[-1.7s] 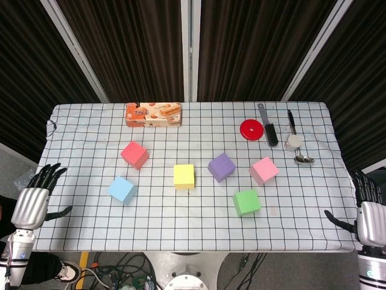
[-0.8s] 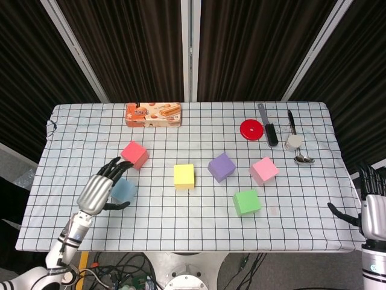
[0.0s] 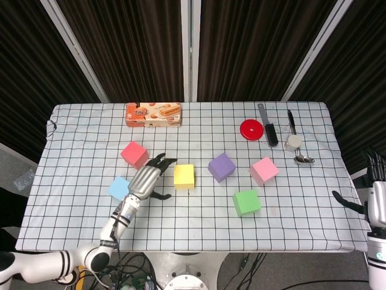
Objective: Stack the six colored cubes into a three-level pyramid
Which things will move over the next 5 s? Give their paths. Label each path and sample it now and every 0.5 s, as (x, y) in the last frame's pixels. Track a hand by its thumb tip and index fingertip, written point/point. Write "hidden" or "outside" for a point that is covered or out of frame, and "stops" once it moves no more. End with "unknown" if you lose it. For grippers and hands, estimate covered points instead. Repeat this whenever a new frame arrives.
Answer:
red cube: (134, 155) (134, 155) (134, 155) (134, 155) (134, 155) (134, 155) (134, 155) (134, 155) (135, 154) (137, 152) (143, 164)
left robot hand: (171, 196)/(177, 159) (178, 190)/(183, 155) (182, 186)/(189, 152) (181, 187)/(191, 154) (179, 188)/(190, 154) (164, 184)/(169, 148) (136, 172)/(131, 134) (147, 168)/(139, 132) (140, 163)/(131, 128) (141, 162)/(134, 125) (143, 175)/(146, 137)
right robot hand: (333, 192)/(366, 152) (340, 193)/(375, 154) (345, 194)/(381, 155) (343, 195)/(379, 156) (340, 194)/(372, 154) (330, 190)/(354, 148) (319, 183)/(335, 139) (328, 182)/(350, 139) (331, 183)/(354, 140) stops

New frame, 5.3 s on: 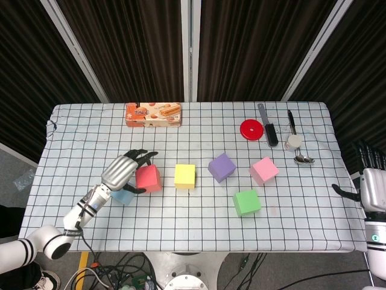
red cube: (148, 179) (159, 176) (166, 175) (168, 176) stops
left robot hand: (145, 190)/(158, 153) (156, 187)/(169, 152) (163, 186)/(179, 153) (165, 187)/(182, 155) (166, 186)/(181, 154) (168, 188)/(183, 155) (168, 188)/(182, 155) (163, 190)/(178, 156) (144, 192)/(156, 156) (90, 191)/(93, 150) (70, 195)/(68, 155)
right robot hand: (332, 185)/(355, 143) (335, 187)/(359, 146) (336, 188)/(360, 147) (338, 189)/(361, 148) (338, 189)/(361, 149) (338, 190)/(362, 149) (338, 190)/(361, 150) (334, 188)/(353, 147) (314, 183)/(321, 142) (266, 178)/(249, 141) (238, 179)/(217, 147)

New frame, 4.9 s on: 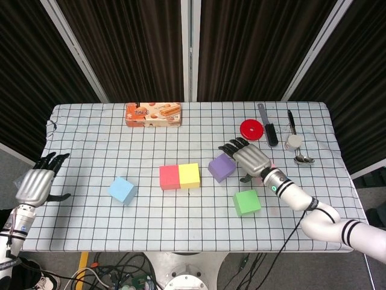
purple cube: (221, 167) (221, 168) (220, 169) (218, 171) (212, 173) (210, 173) (208, 173) (207, 172) stops
left robot hand: (71, 195)/(69, 155) (67, 196)/(65, 157) (65, 197)/(62, 157) (65, 197)/(62, 157) (64, 198)/(60, 158) (62, 199)/(58, 159) (61, 199)/(57, 159) (60, 199)/(56, 159) stops
right robot hand: (240, 179)/(218, 147) (230, 177)/(211, 147) (224, 177)/(208, 145) (221, 179)/(207, 146) (214, 181)/(202, 148) (211, 181)/(199, 148) (209, 181)/(198, 147) (208, 179)/(197, 146) (207, 178)/(196, 145) stops

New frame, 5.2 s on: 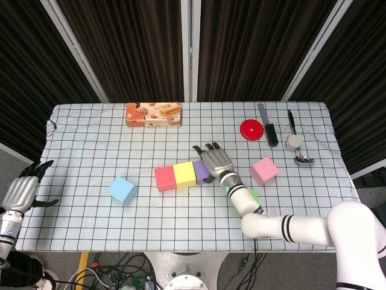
light blue cube: (122, 190) (122, 190) (122, 190) (122, 190) (123, 190) (125, 183) (151, 178) (177, 174) (177, 172) stops
left robot hand: (59, 200)/(54, 161) (59, 199)/(53, 160) (76, 198)/(76, 159) (101, 205)/(114, 168) (116, 200)/(138, 170) (120, 193)/(139, 162) (144, 187)/(167, 158) (169, 181)/(198, 158) (168, 178)/(196, 157) (164, 178)/(191, 155) (141, 168)/(164, 140)
right robot hand: (204, 179)/(193, 147) (205, 179)/(193, 146) (230, 162)/(223, 123) (257, 159)/(256, 117) (270, 159)/(271, 117) (273, 156)/(278, 113) (288, 152)/(299, 109) (307, 151)/(323, 108) (306, 152)/(323, 109) (307, 153)/(323, 110) (303, 157)/(314, 114)

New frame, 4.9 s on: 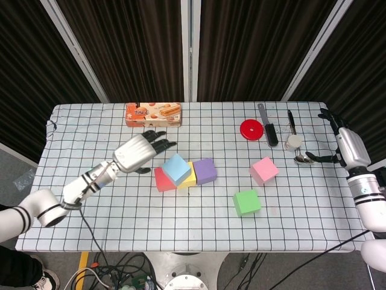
green cube: (247, 202) (247, 202) (247, 202) (245, 197) (239, 186) (221, 165) (210, 161) (206, 164) (203, 165) stops
left robot hand: (150, 170)/(177, 143) (79, 154)/(82, 116) (72, 155)/(70, 117) (67, 160)/(63, 121) (58, 166)/(50, 127) (52, 176)/(42, 139) (53, 187)/(46, 149) (56, 190)/(50, 153) stops
right robot hand: (306, 153)/(321, 109) (283, 188)/(272, 145) (271, 211)/(249, 174) (257, 211)/(234, 177) (245, 198)/(225, 163) (226, 175)/(207, 139) (215, 171)/(193, 138) (210, 173)/(188, 141) (206, 174)/(185, 141) stops

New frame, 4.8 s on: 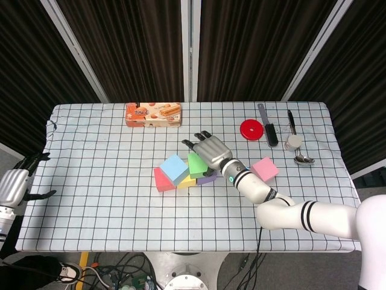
right robot hand: (203, 174)/(182, 141) (206, 175)/(183, 143) (207, 176)/(184, 144) (201, 176)/(175, 144) (189, 178)/(161, 146) (180, 178)/(152, 147) (175, 175)/(149, 142) (173, 176)/(152, 139) (172, 177)/(157, 139) (171, 179)/(159, 140) (171, 179)/(159, 141)

